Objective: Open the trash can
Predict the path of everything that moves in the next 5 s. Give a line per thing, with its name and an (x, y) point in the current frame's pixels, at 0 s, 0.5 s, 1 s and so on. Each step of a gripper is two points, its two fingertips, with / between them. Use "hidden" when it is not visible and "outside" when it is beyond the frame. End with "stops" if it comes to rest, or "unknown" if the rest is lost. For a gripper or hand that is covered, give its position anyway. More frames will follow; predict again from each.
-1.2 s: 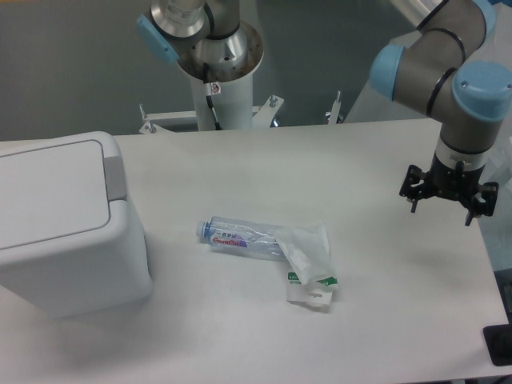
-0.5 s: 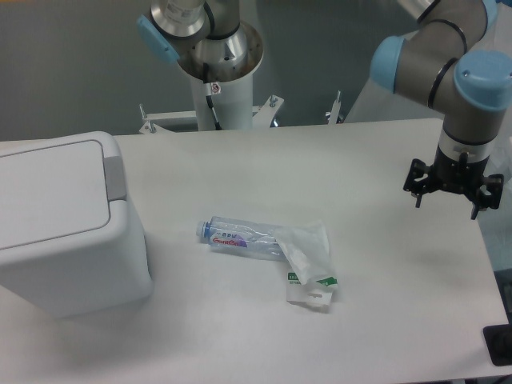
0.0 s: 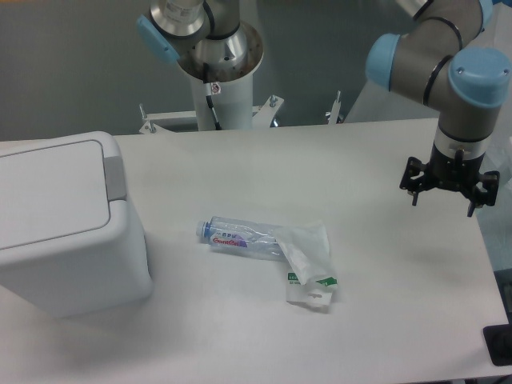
gripper: (470, 212)/(418, 202) (448, 215)/(398, 208) (381, 244)/(331, 242) (321, 233)/(269, 231) (250, 193)/(195, 186) (200, 192)/(142, 184) (185, 194)/(127, 184) stops

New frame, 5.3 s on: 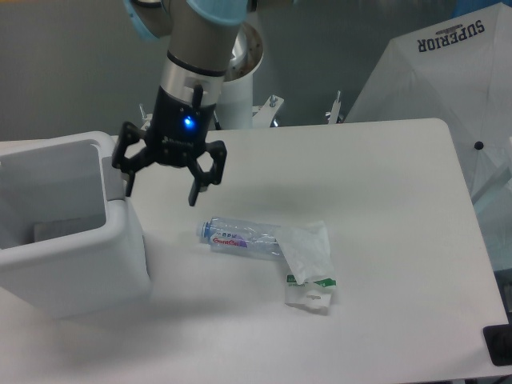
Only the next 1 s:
gripper: (187, 199)/(128, 189) (256, 220)/(201, 215) (339, 223)/(287, 219)

